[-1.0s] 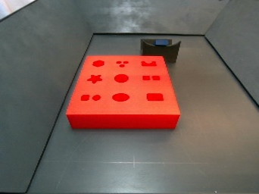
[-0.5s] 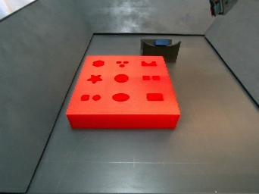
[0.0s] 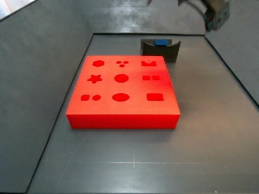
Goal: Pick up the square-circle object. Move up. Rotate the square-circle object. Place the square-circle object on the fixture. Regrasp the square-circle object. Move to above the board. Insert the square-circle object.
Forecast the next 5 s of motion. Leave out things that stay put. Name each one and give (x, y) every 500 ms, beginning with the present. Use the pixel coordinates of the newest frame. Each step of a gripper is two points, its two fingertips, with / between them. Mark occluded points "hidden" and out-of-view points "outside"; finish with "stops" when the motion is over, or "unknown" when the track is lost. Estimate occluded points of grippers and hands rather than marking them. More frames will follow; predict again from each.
blue square-circle peg: (160, 45) (160, 45) (160, 45) (160, 45) (161, 40) (166, 19) (169, 2) hidden hidden hidden hidden
gripper: (177, 6)/(150, 5) (173, 26)/(148, 27) (171, 40)/(147, 41) (171, 43)/(148, 44) (166, 41)/(156, 41) (171, 21)/(160, 21) (175, 1)/outside outside outside outside outside

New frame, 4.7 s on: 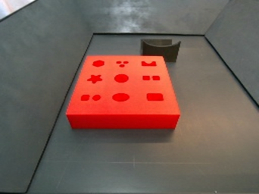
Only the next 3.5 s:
blue square-circle peg: hidden hidden (114, 1) (112, 23) (108, 48) (94, 66) (89, 72) (84, 79)
gripper: outside outside outside (126, 19)/(103, 19) (122, 51)/(102, 51) (106, 64)/(86, 65) (97, 72)/(78, 74) (94, 78)/(75, 79)

